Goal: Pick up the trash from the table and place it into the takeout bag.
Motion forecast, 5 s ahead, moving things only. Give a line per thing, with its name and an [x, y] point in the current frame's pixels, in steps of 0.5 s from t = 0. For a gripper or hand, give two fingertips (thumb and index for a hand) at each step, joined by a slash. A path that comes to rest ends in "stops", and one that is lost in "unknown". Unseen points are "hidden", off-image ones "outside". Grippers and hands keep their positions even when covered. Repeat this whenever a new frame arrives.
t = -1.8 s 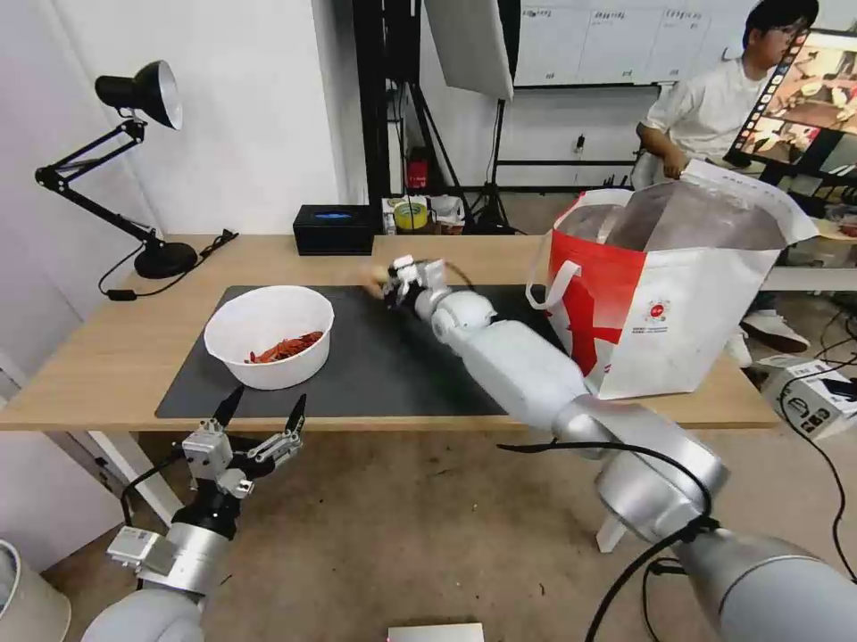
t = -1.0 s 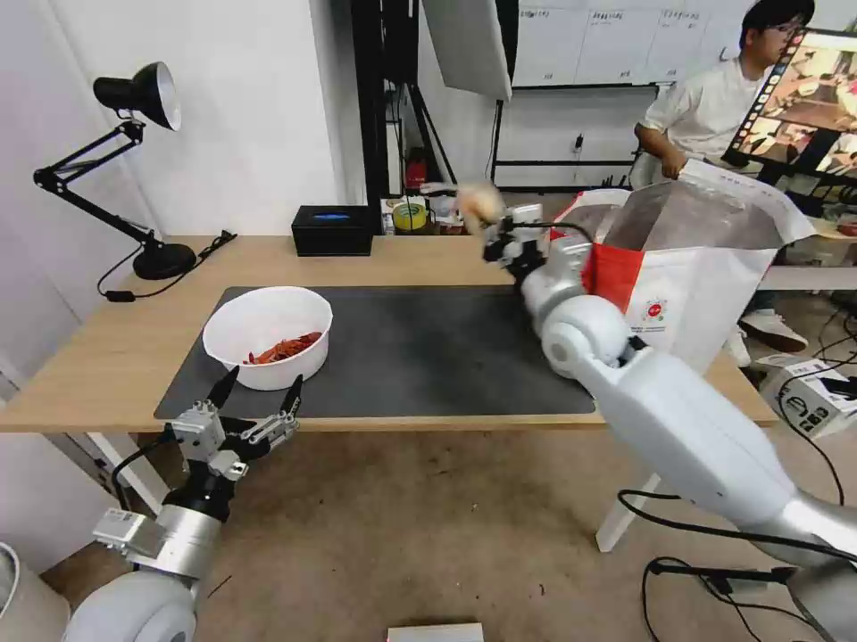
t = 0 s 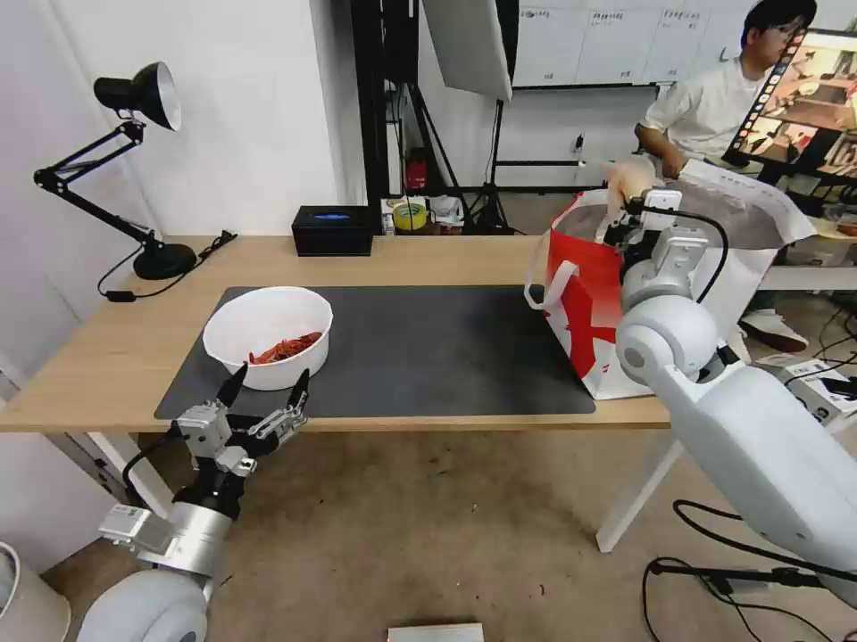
human hand: [686, 164]/[678, 177] [686, 164]/[678, 177] [686, 164]/[678, 177] [692, 159]/[685, 171] [720, 139]/[722, 147] [735, 137]/[738, 144] [730, 156]/[728, 166] stops
robot's left gripper: [245, 370]/[308, 373] [249, 369]/[311, 373] [248, 368]/[310, 372] [245, 366]/[309, 370] [236, 365]/[301, 368] [232, 376]/[296, 378] [235, 388]/[299, 391] [238, 393]/[301, 396] [224, 384]/[287, 383] [189, 335]/[249, 321] [173, 330]/[233, 317]
robot's right gripper: [632, 197]/[629, 197] [652, 202]/[624, 198] [675, 207]/[609, 199] [611, 196]/[548, 192] [531, 251]/[475, 261] [539, 363]/[482, 380] [542, 404]/[486, 418] [543, 416]/[488, 427] stops

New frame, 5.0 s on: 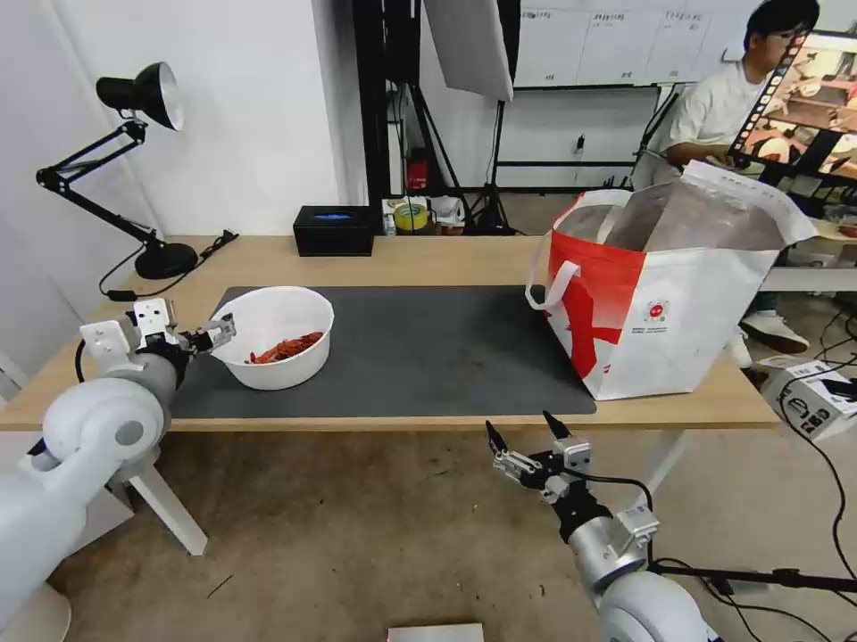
white bowl with crayfish shells: [269, 337] [269, 337] [269, 337] [271, 336] [283, 334] [340, 285] [435, 214] [554, 158] [619, 151] [609, 171] [632, 184]
robot's left gripper: [173, 330]/[233, 317] [189, 348]/[244, 335] [197, 355]/[248, 341] [217, 350]/[238, 344] [230, 338]/[231, 338] [282, 274]/[283, 274] [377, 208]/[377, 208] [480, 150]/[481, 150] [547, 150]/[547, 150] [537, 160]/[537, 160] [556, 158]/[557, 158]

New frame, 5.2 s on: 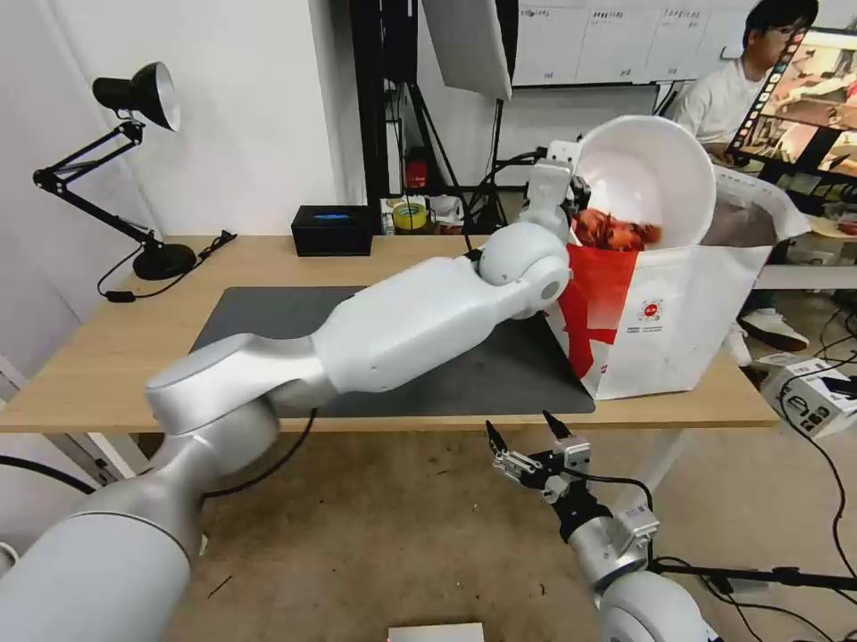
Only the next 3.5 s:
white bowl with crayfish shells: [641, 189] [627, 244] [618, 268] stops
robot's left gripper: [573, 171]/[574, 171] [589, 200]/[593, 201] [577, 199]/[614, 212] [503, 199]/[560, 218] [375, 245]/[418, 266] [281, 325]/[329, 340] [213, 380]/[268, 387] [195, 424]/[252, 425]

